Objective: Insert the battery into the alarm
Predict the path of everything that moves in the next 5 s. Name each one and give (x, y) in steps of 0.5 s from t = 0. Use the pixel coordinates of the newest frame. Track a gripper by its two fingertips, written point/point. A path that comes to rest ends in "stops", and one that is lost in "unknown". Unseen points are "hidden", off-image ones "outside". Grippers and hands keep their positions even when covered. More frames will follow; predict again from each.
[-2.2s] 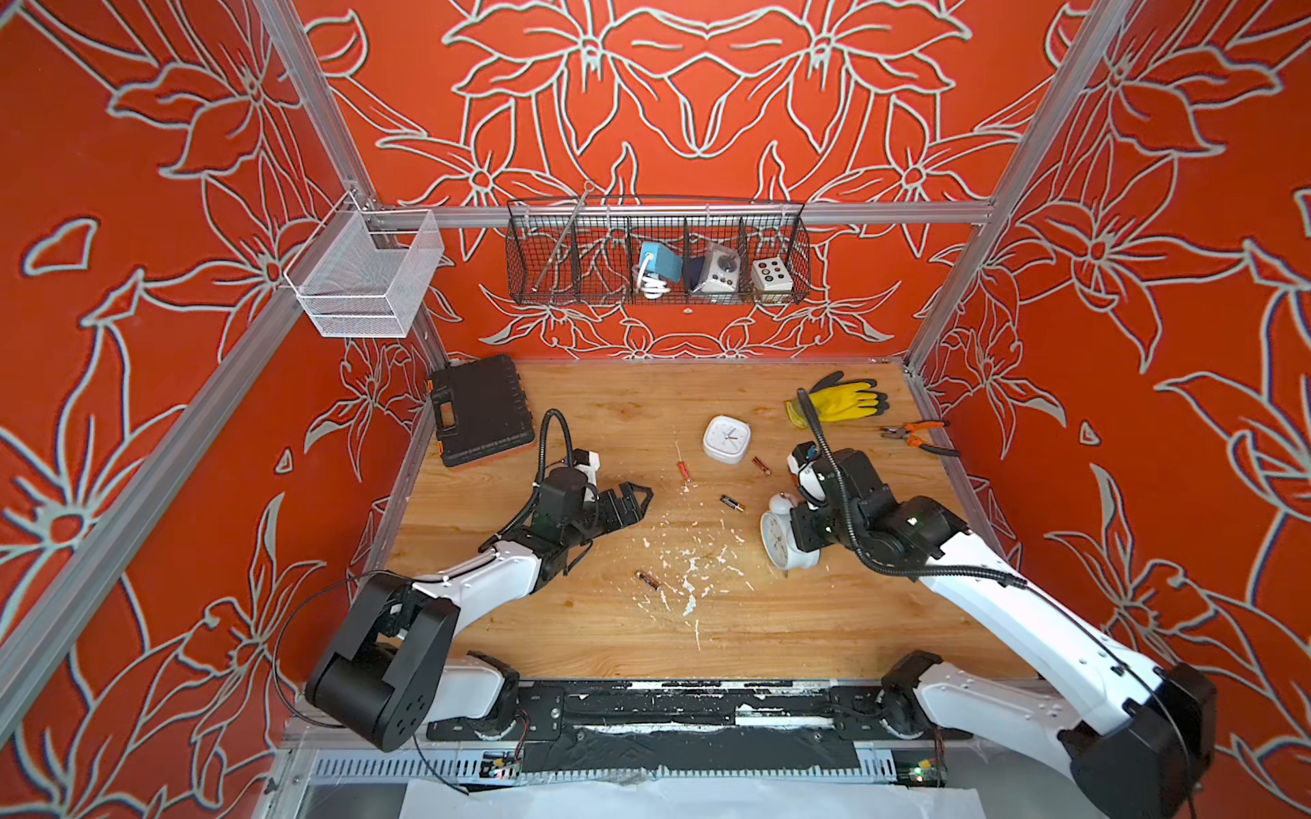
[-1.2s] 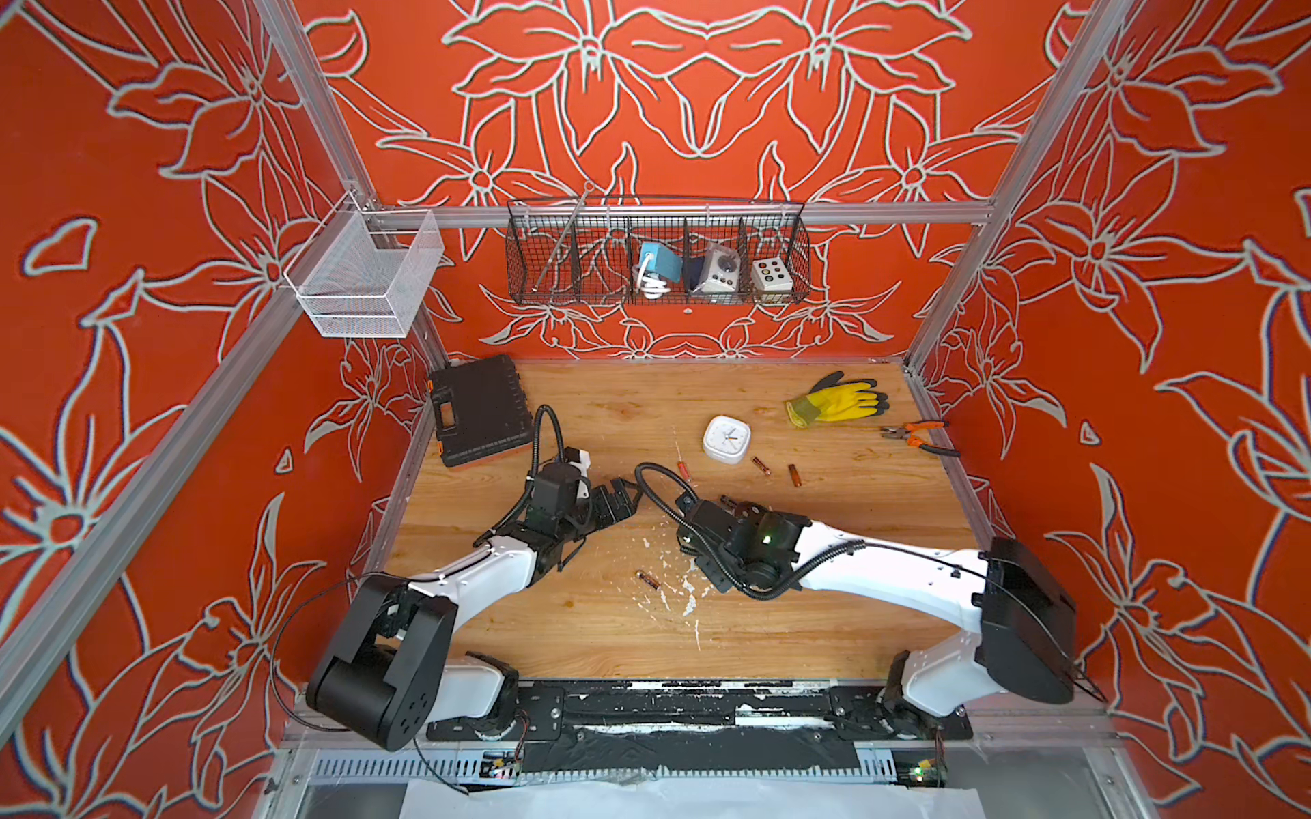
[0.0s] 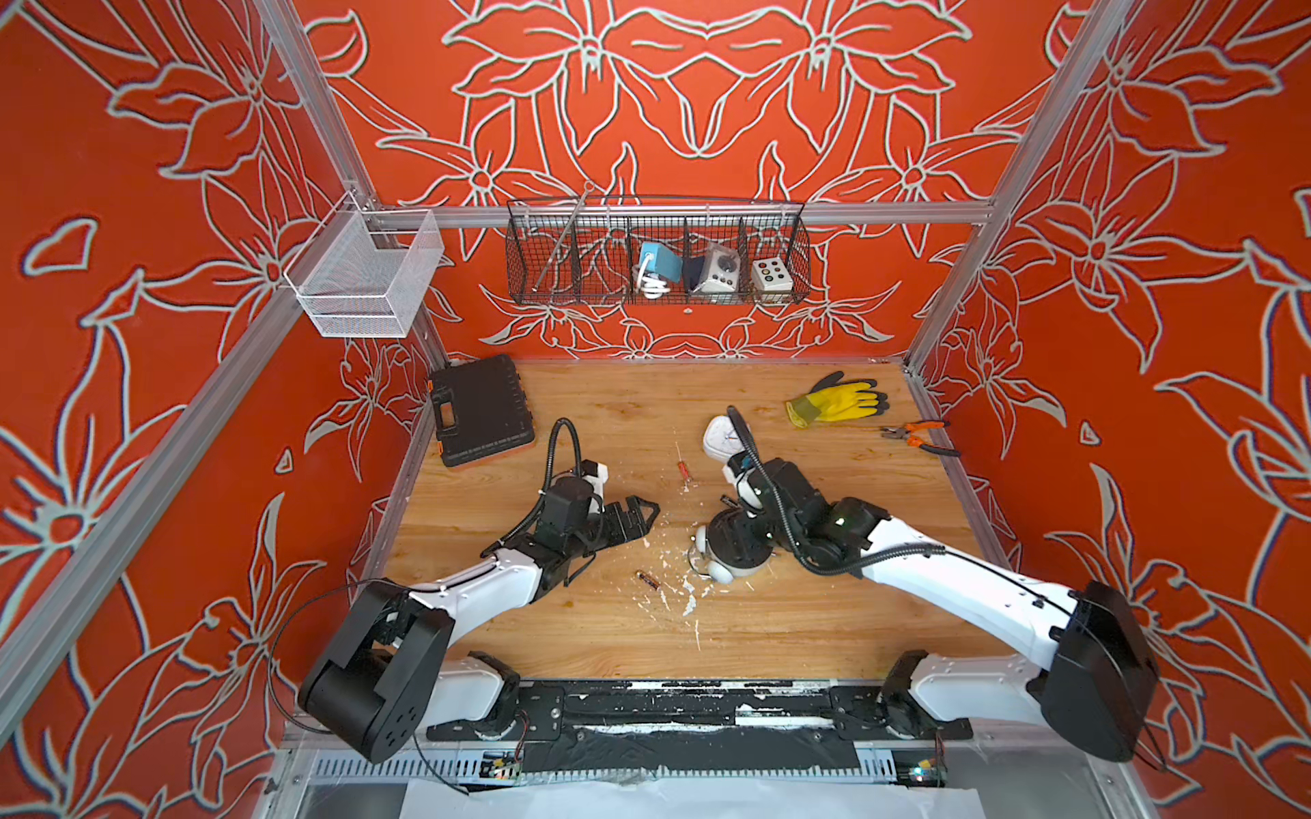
white twin-bell alarm clock with black back: (731, 545) (729, 541) (727, 538) (721, 535) (708, 533) stops
small black battery cover: (754, 538) (751, 535) (748, 533) (741, 531) (726, 527) (725, 526) (725, 526) (725, 526) (725, 526) (725, 526) hidden
left gripper: (645, 532)/(658, 506) (660, 540)/(673, 514) (663, 543)/(677, 518) (665, 547)/(679, 524) (662, 554)/(674, 536) stops
right gripper: (752, 545)/(737, 516) (761, 541)/(750, 513) (763, 540)/(756, 511) (760, 537)/(757, 510) (748, 531)/(746, 512) (748, 532)/(746, 516) (749, 528)/(746, 513) (750, 523)/(744, 508) (737, 530)/(731, 514) (727, 535)/(720, 519) (721, 536)/(715, 519)

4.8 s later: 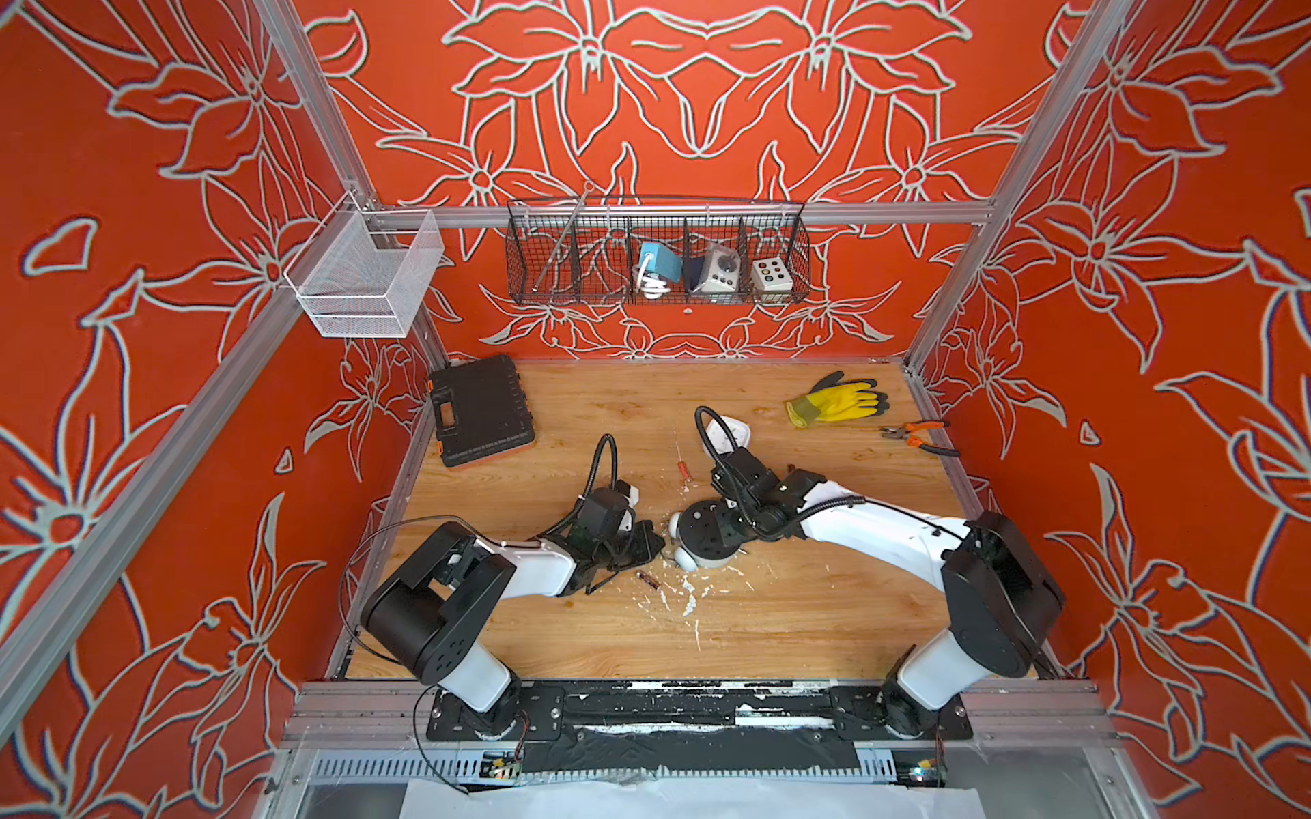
right gripper: (721, 536)/(715, 520) (721, 534)/(715, 518) (721, 534)/(715, 518) (724, 534)/(718, 518) (730, 532)/(726, 515) (736, 528)/(734, 512) (738, 524)/(736, 509) (742, 522)/(740, 508) (737, 524)/(735, 510) (727, 530)/(723, 517) (728, 521)/(724, 509)

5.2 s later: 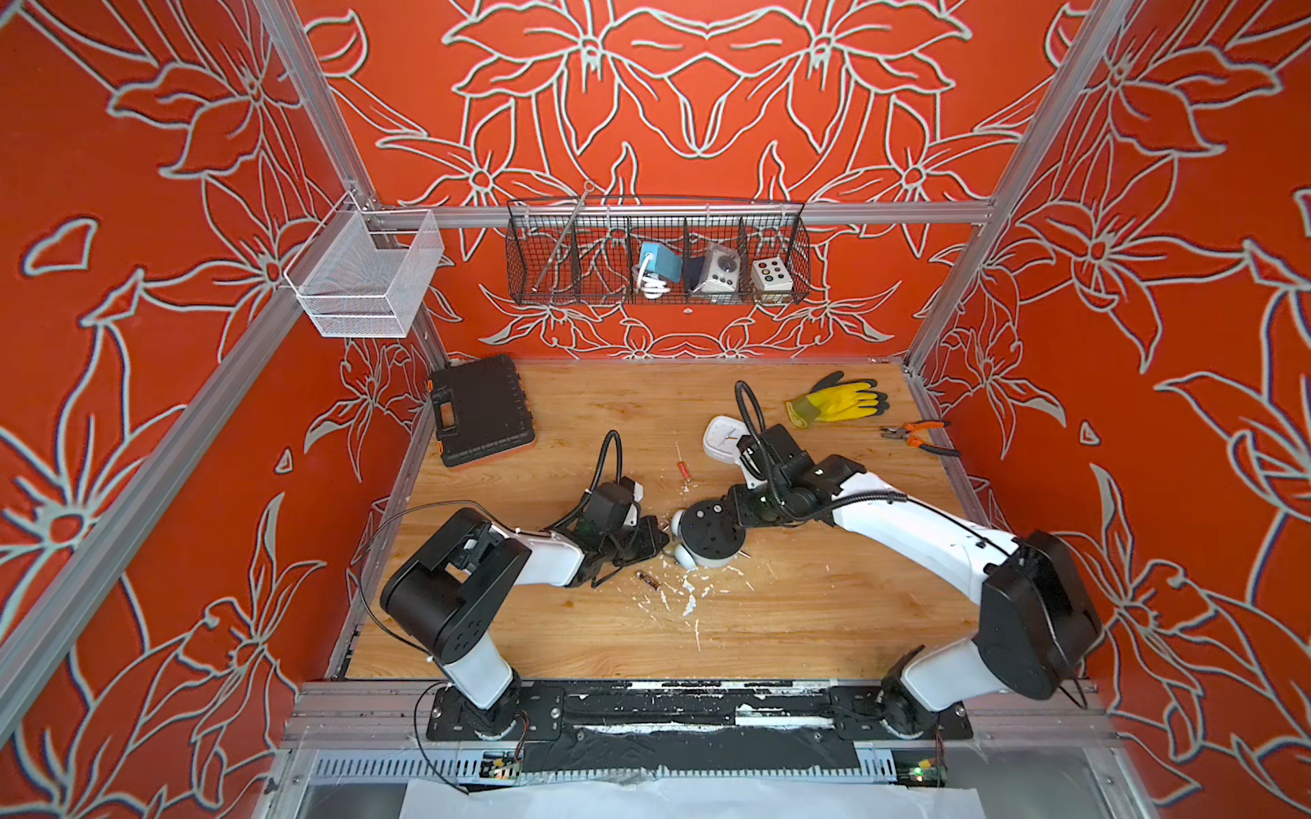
white twin-bell alarm clock with black back: (709, 532) (709, 532) (709, 532) (709, 532) (708, 532) (694, 529) (678, 524) stops
small black battery cover: (727, 524) hidden hidden (750, 510) (772, 526) (791, 541) stops
left gripper: (660, 549)/(670, 534) (660, 549)/(670, 534) (660, 549)/(670, 534) (660, 549)/(670, 534) (659, 550)/(669, 534) (645, 549)/(656, 532) (629, 545)/(642, 525) (631, 540)/(643, 515) stops
right gripper: (729, 518)/(725, 506) (724, 526)/(718, 513) (719, 528)/(713, 516) (736, 524)/(730, 511) (772, 533)/(764, 519) (783, 531)/(773, 518) (767, 509)/(758, 497) (752, 494)/(743, 482) (753, 485)/(742, 472) (755, 480)/(743, 466) (758, 474)/(747, 460)

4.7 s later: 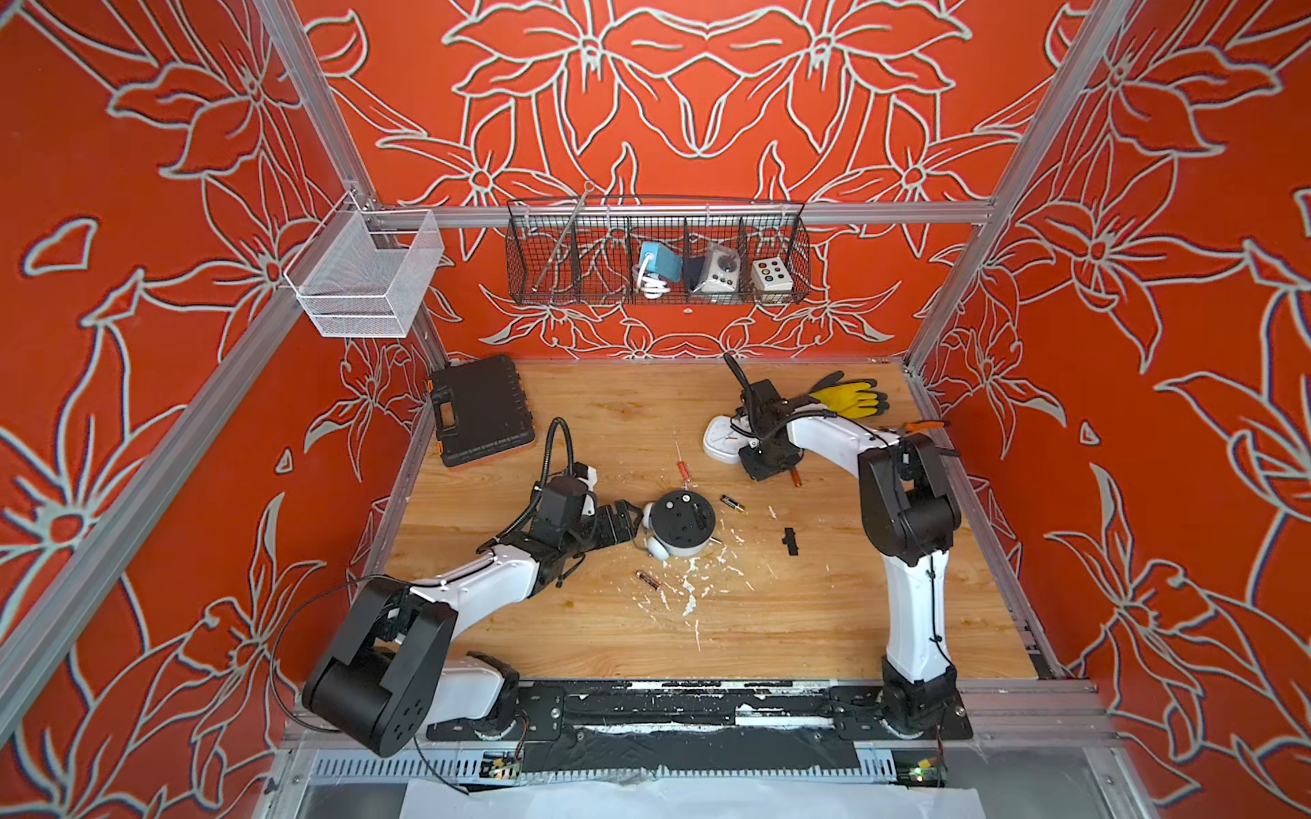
right gripper: (756, 479)/(744, 465) (760, 469)/(750, 457) (765, 471)/(755, 458) (769, 476)/(759, 464) (765, 483)/(755, 471) (738, 503)/(729, 489) (712, 522)/(704, 508) stops

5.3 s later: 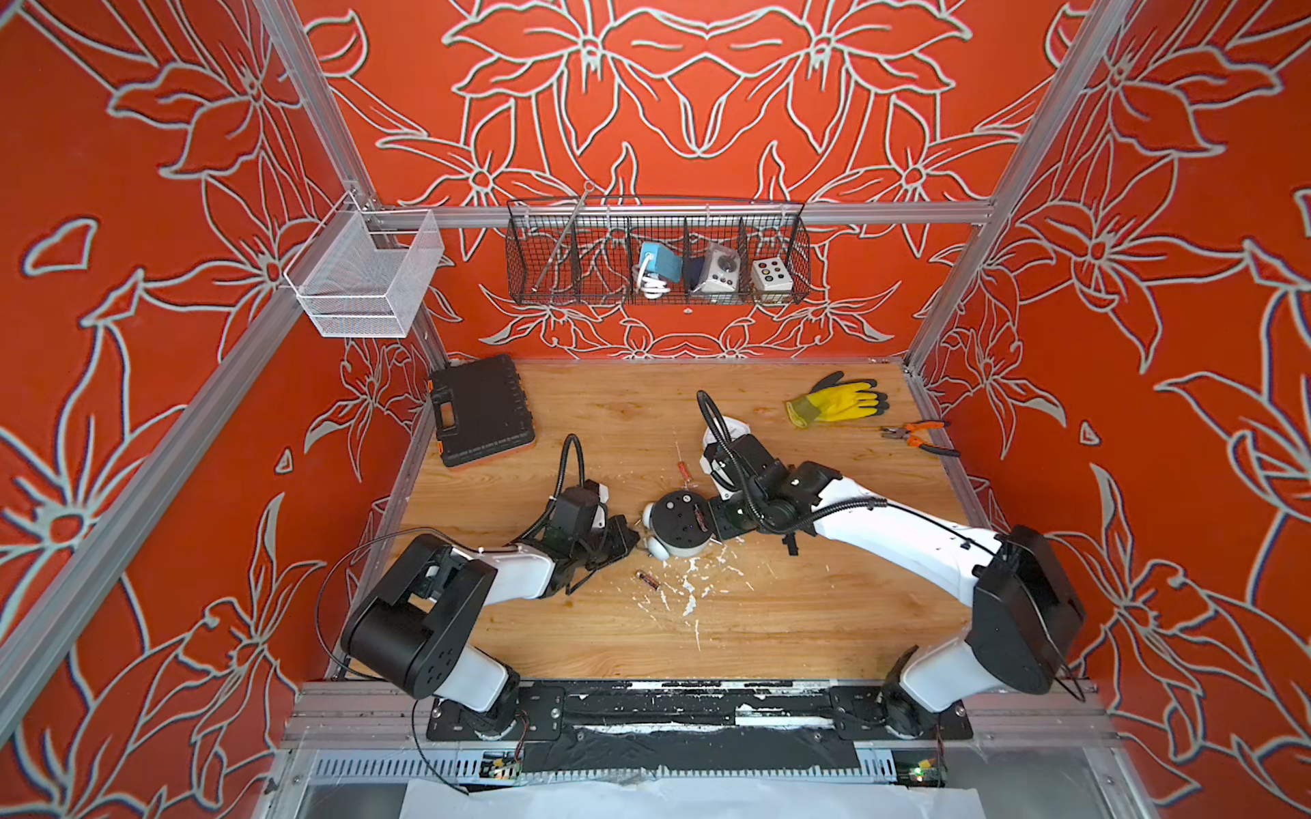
right gripper: (707, 528)/(699, 510) (708, 534)/(699, 513) (709, 538)/(699, 516) (710, 536)/(700, 515) (710, 537)/(701, 515) (706, 536)/(697, 515) (700, 530)/(693, 512) (694, 524)/(688, 510) (724, 524)/(717, 507) (763, 535)/(752, 519) (787, 548)/(773, 533)

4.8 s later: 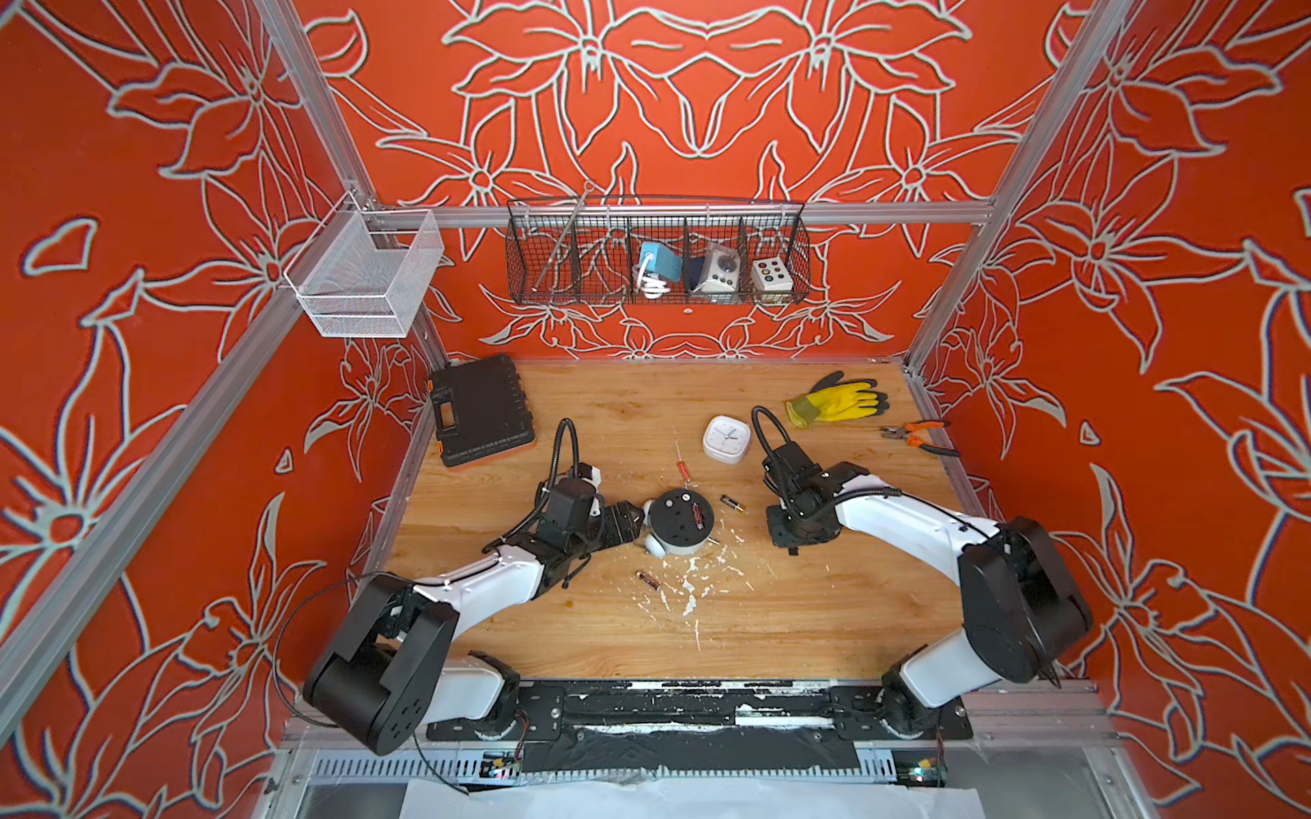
small black battery cover: (791, 541) (791, 541) (791, 541) (786, 532) (776, 509) (764, 483) (760, 464) stops
left gripper: (635, 538)/(645, 512) (633, 536)/(645, 508) (633, 536)/(645, 508) (647, 538)/(654, 506) (671, 551)/(682, 512) (698, 567)/(716, 519) (727, 559)/(749, 507) (745, 552)/(766, 493) (748, 543)/(767, 483) (747, 537)/(762, 476) (746, 534)/(758, 471)
right gripper: (787, 547)/(772, 532) (789, 549)/(774, 534) (791, 549)/(774, 534) (786, 540)/(773, 528) (776, 518)/(766, 506) (766, 492)/(759, 481) (762, 470)/(756, 460) stops

